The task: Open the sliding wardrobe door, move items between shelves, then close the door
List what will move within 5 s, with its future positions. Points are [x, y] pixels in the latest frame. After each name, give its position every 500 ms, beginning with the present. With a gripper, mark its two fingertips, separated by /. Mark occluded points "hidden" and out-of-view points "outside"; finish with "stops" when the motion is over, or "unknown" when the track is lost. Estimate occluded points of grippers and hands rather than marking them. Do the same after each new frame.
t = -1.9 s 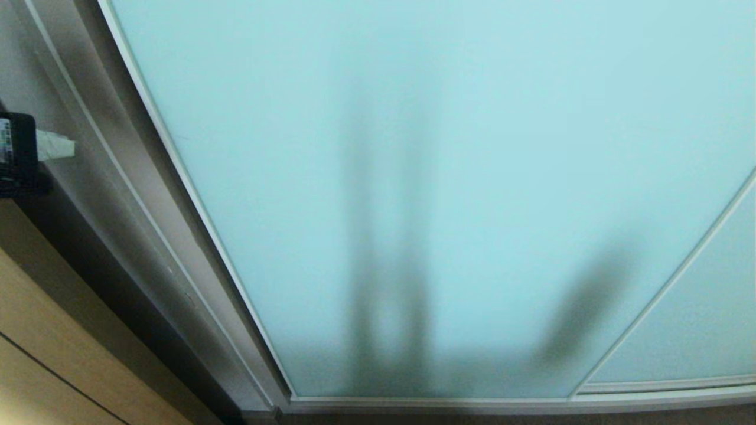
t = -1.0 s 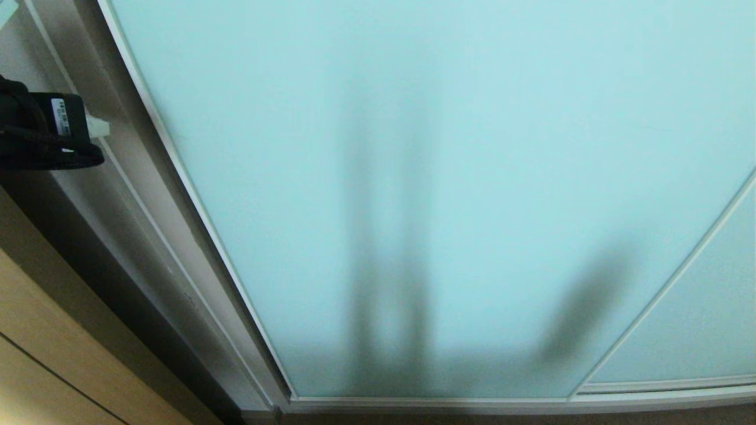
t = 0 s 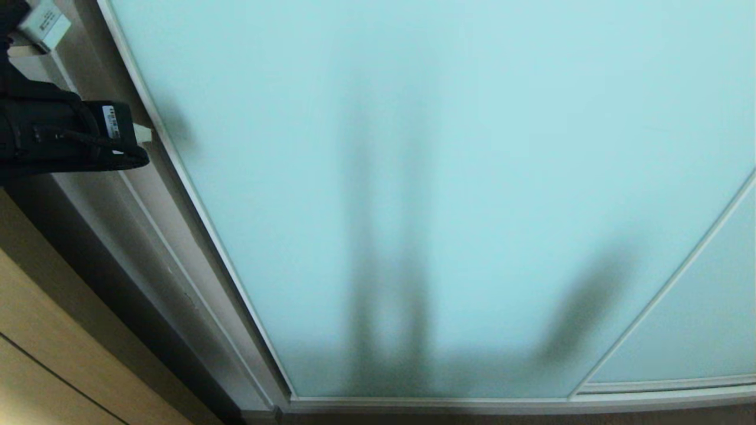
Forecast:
light blue sliding wardrobe door: [443, 183] [447, 183] [451, 183] [459, 183] [488, 185] [515, 187] [530, 188] [546, 189] [559, 190] [562, 191] [569, 193]
robot's left gripper: [145, 130]/[147, 130] [154, 129]/[155, 129] [165, 135]/[166, 135] [192, 141]/[193, 141] [239, 153]/[240, 153] [278, 148]/[279, 148] [279, 124]/[280, 124] [252, 101]/[253, 101] [310, 122]/[311, 122] [355, 149]/[356, 149] [379, 152]/[380, 152]

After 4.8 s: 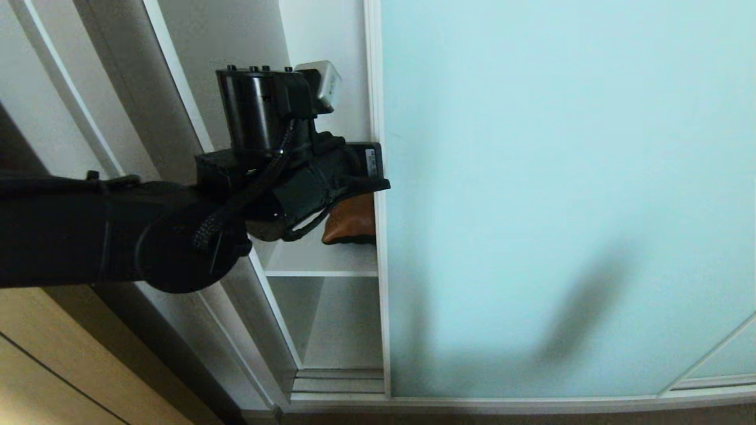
light blue sliding wardrobe door: [562, 191] [578, 194] [596, 199] [611, 205] [623, 211] [633, 216] [639, 219] [643, 222] [647, 224] [651, 227] [653, 228]
robot's left gripper: [369, 149]/[370, 149] [397, 162]/[397, 162] [443, 183]/[444, 183] [450, 179]/[451, 179] [459, 177]/[460, 177] [482, 185]/[483, 185] [505, 199]/[506, 199] [530, 204]/[531, 204] [541, 215]/[542, 215] [567, 233]/[568, 234] [560, 195]/[561, 195]

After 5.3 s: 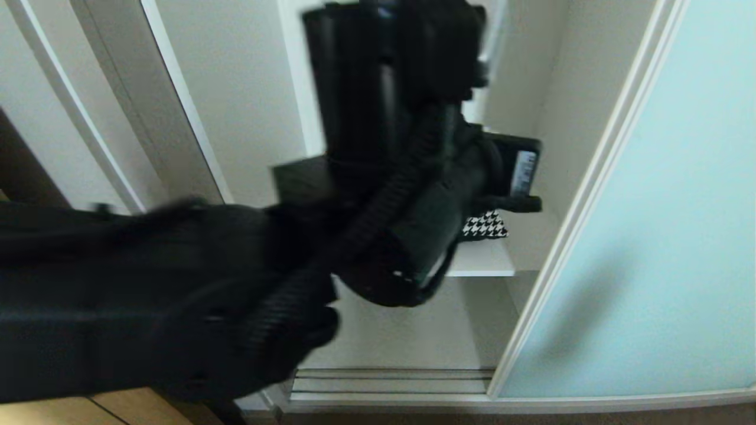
robot's left gripper: [486, 132]/[488, 133] [133, 68]/[135, 68] outside outside outside outside stops

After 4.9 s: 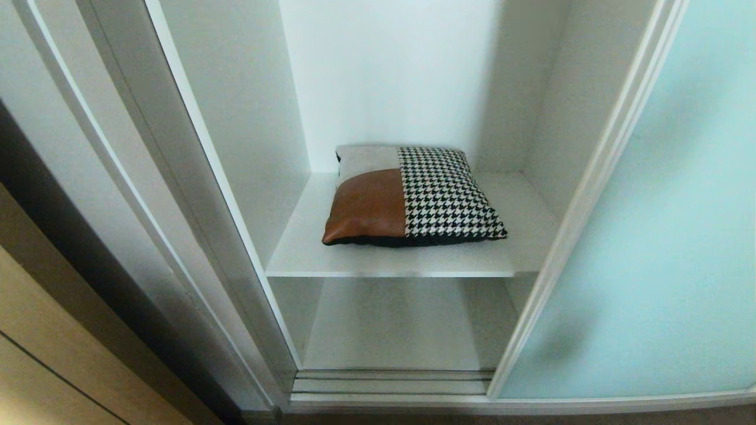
robot's right gripper: outside outside outside outside outside [644, 159]/[645, 158] [599, 170]/[600, 170] [578, 158]/[579, 158] [583, 162]/[584, 162] [577, 168]/[578, 168] [590, 171]/[591, 171]

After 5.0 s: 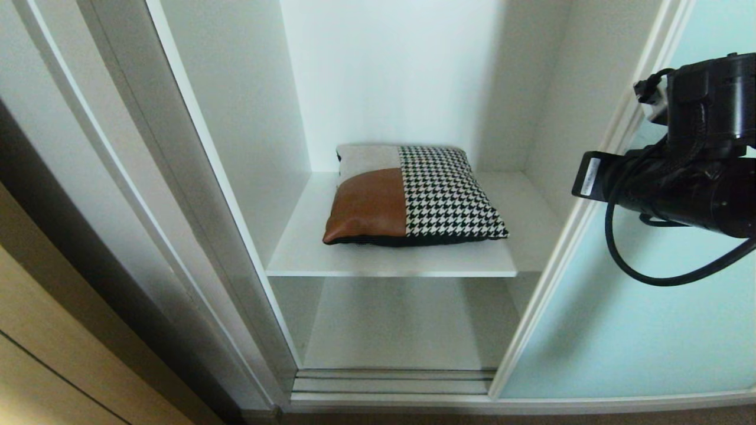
light blue sliding wardrobe door: [657, 230] [666, 240] [675, 254] [681, 269] [684, 277] stops
robot's right gripper: [590, 171]/[591, 171] [602, 169]/[603, 169] [621, 170]/[622, 170] [639, 156]/[640, 156] [747, 226]/[748, 226] outside outside outside outside stops

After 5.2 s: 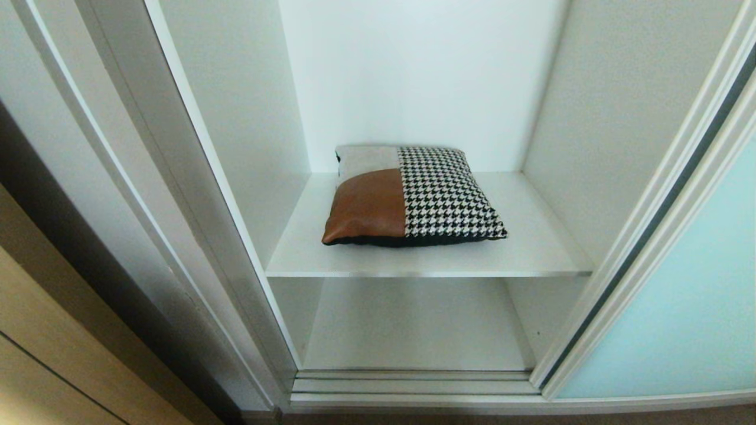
robot's right gripper: outside outside outside [686, 224]/[686, 225] [552, 211]/[553, 211] [503, 219]/[516, 225] [492, 209]/[515, 221] [479, 203]/[501, 214] [474, 208]/[496, 219] [475, 195]/[492, 212] [472, 199]/[489, 217]

